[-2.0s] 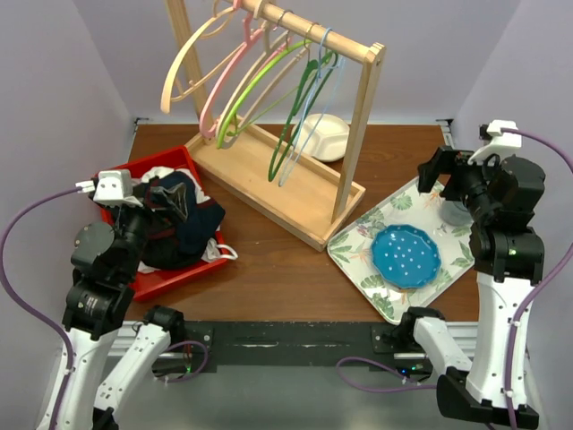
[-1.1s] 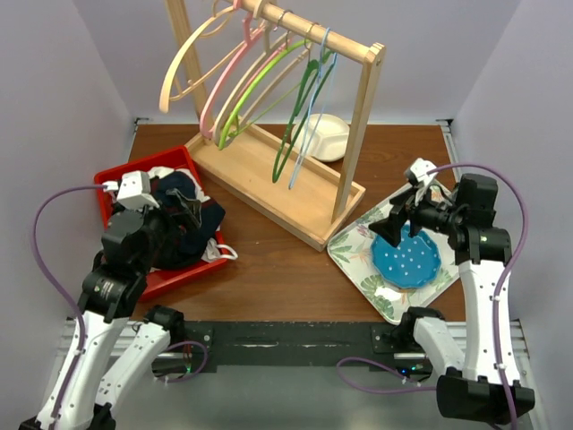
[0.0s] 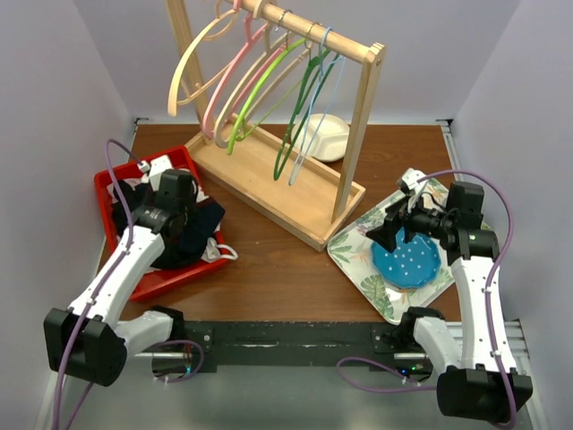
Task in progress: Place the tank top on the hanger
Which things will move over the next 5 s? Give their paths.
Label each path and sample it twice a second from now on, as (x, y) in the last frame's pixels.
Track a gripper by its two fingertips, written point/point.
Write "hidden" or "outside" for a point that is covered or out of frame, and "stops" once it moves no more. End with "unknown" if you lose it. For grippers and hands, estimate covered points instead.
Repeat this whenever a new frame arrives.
navy tank top with red trim: (186, 217) (181, 201) (198, 191) (249, 225) (284, 270) (283, 289) (284, 297) (284, 297) (284, 296) (287, 295) (288, 294)
light blue wire hanger: (318, 111) (317, 111) (318, 110) (321, 104) (326, 97) (321, 114) (321, 111) (321, 112) (318, 112) (323, 112) (316, 111)
robot's left gripper: (180, 210)/(180, 210) (155, 161)/(155, 161) (174, 135)/(174, 135) (237, 159)/(237, 159) (269, 189)/(269, 189) (266, 247)/(266, 247) (254, 273)/(268, 281) (247, 259)/(263, 269) (248, 262)/(261, 269) (249, 257)/(266, 265) (262, 236)/(281, 243)
robot's right gripper: (367, 232)/(385, 210) (372, 227)/(391, 200) (375, 229)/(393, 200) (375, 228)/(393, 199) (369, 244)/(381, 213) (349, 279)/(346, 247) (336, 287)/(327, 255) (317, 279)/(311, 257) (291, 273)/(291, 273) (356, 275)/(356, 275) (359, 281)/(359, 280)

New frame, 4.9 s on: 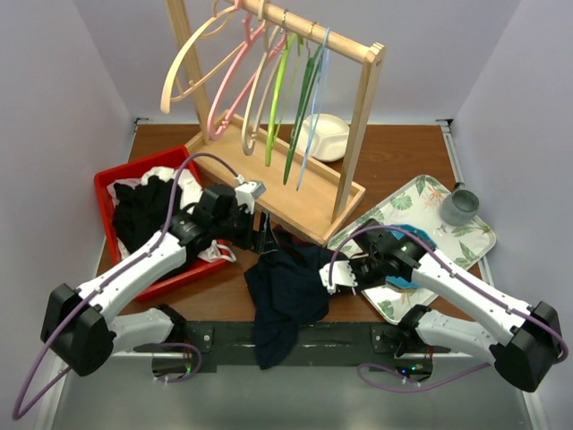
navy tank top with red trim: (288, 294) (288, 294) (293, 291) (302, 260) (301, 256) (306, 281) (307, 288) stops
robot's left gripper: (259, 240)/(278, 247) (274, 223)/(288, 233) (280, 241)/(280, 241) (256, 205)/(256, 205) (260, 191)/(260, 191) (260, 296)/(266, 300) (257, 239)/(266, 257) (266, 128)/(284, 146) (295, 105)/(315, 112) (292, 106)/(314, 109) (290, 104)/(312, 107)
robot's right gripper: (359, 280)/(359, 280) (357, 282)/(357, 282) (357, 267)/(357, 267) (376, 179)/(376, 178) (367, 174)/(367, 173) (376, 279)/(373, 267) (363, 261)/(364, 232) (348, 236)/(360, 216) (349, 231)/(362, 212) stops

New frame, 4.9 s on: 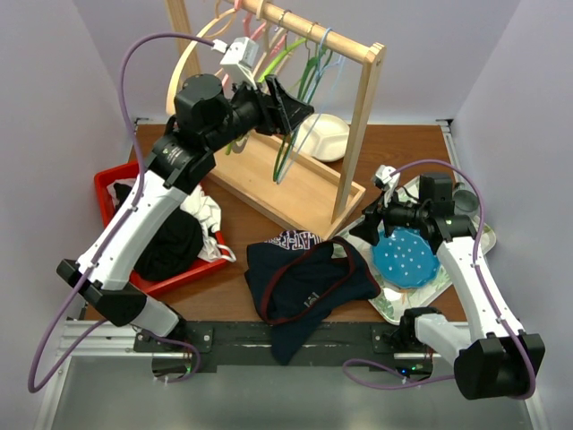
light blue wire hanger: (313, 109) (317, 110) (322, 109) (315, 110) (312, 107) (308, 94) (275, 168) (273, 229) (283, 257) (315, 248) (360, 235)
robot's left gripper: (291, 104)/(312, 108) (298, 100)/(314, 104) (309, 112)/(326, 115) (308, 118)/(325, 120) (312, 117)/(312, 117) (303, 107)/(303, 107) (269, 187)/(269, 187) (247, 254)/(247, 254) (272, 272)/(272, 272) (290, 261)/(291, 264) (264, 256)/(280, 269)
robot's right gripper: (350, 230)/(362, 212) (350, 230)/(362, 211) (350, 231)/(362, 212) (350, 231)/(362, 212) (351, 231)/(363, 212) (351, 231)/(363, 212) (354, 250)/(361, 224) (354, 241)/(351, 205) (329, 253)/(320, 222) (320, 242)/(320, 241) (369, 237)/(369, 237)

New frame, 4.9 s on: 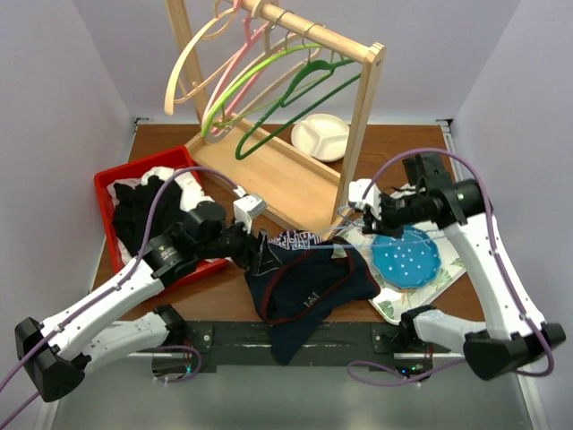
light blue wire hanger: (360, 234) (362, 239) (364, 246) (350, 255) (336, 263) (318, 255) (318, 257) (321, 262) (314, 261) (298, 257) (293, 246)
robot's left gripper: (266, 250)/(281, 264) (272, 273)/(285, 285) (273, 273)/(273, 273) (270, 264)/(270, 264) (275, 249)/(275, 249) (277, 231)/(277, 231) (264, 224)/(284, 243) (286, 246)/(289, 276) (297, 267)/(297, 267) (275, 271)/(275, 271) (275, 262)/(275, 262)
robot's right gripper: (363, 230)/(363, 230) (370, 234)/(370, 233) (366, 243)/(366, 242) (356, 257)/(356, 257) (340, 259)/(340, 258) (322, 249)/(322, 248) (321, 248)/(320, 248) (325, 253)/(324, 253) (325, 254)/(324, 253) (348, 230)/(354, 209) (352, 275)/(354, 252)

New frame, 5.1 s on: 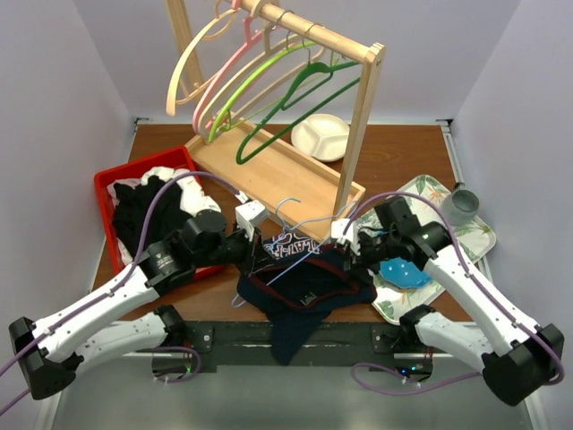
navy tank top with red trim: (304, 288) (304, 288) (307, 287) (308, 280) (309, 278) (306, 279) (306, 279) (310, 282) (313, 284) stops
light blue wire hanger: (292, 243) (288, 236) (287, 235) (293, 244) (298, 250) (302, 246) (307, 243) (314, 250) (321, 254) stops
robot's left gripper: (276, 259)/(276, 259) (273, 253)/(273, 253) (272, 254)/(272, 254) (275, 262)/(275, 262) (277, 264)/(277, 264) (282, 259)/(283, 260) (285, 254)/(285, 255) (294, 256)/(294, 256) (248, 234)/(255, 276) (260, 255)/(262, 289) (272, 271)/(272, 280)
robot's right gripper: (344, 279)/(345, 256) (331, 276)/(334, 252) (356, 238)/(357, 238) (375, 210)/(375, 210) (375, 203)/(375, 203) (355, 236)/(360, 224) (350, 234)/(350, 192) (328, 240)/(327, 237) (334, 246)/(334, 245) stops

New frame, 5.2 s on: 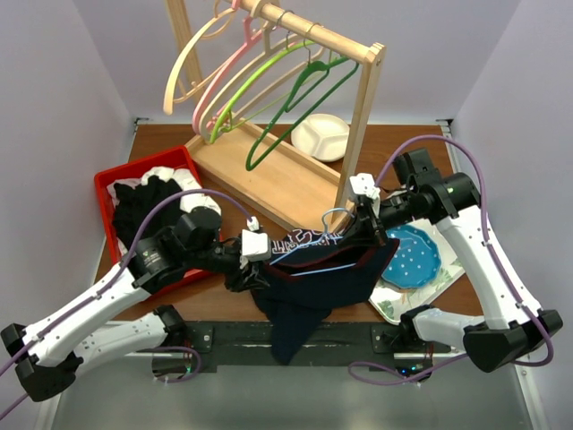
navy tank top with red trim: (314, 284) (313, 282) (306, 281) (301, 278) (295, 269) (285, 253) (267, 230) (252, 225) (240, 205) (235, 188) (232, 173)
light blue wire hanger: (323, 254) (321, 247) (311, 239) (286, 239) (255, 221) (233, 190) (205, 159) (184, 141) (176, 111) (188, 87) (186, 67)
robot's left gripper: (269, 270)/(269, 285) (264, 267)/(265, 268) (257, 269)/(258, 270) (242, 279)/(243, 280) (235, 262)/(235, 262) (221, 213)/(222, 213) (195, 187)/(196, 187) (176, 169)/(177, 169) (164, 140)/(165, 140) (168, 123)/(169, 123) (156, 102)/(157, 102)
robot's right gripper: (337, 243)/(337, 243) (338, 246)/(336, 234) (349, 223)/(357, 189) (358, 214)/(374, 184) (360, 221)/(377, 195) (364, 230)/(380, 206) (366, 231)/(381, 207) (367, 231)/(381, 207) (366, 233)/(380, 210) (366, 235)/(378, 213) (366, 237)/(377, 215)

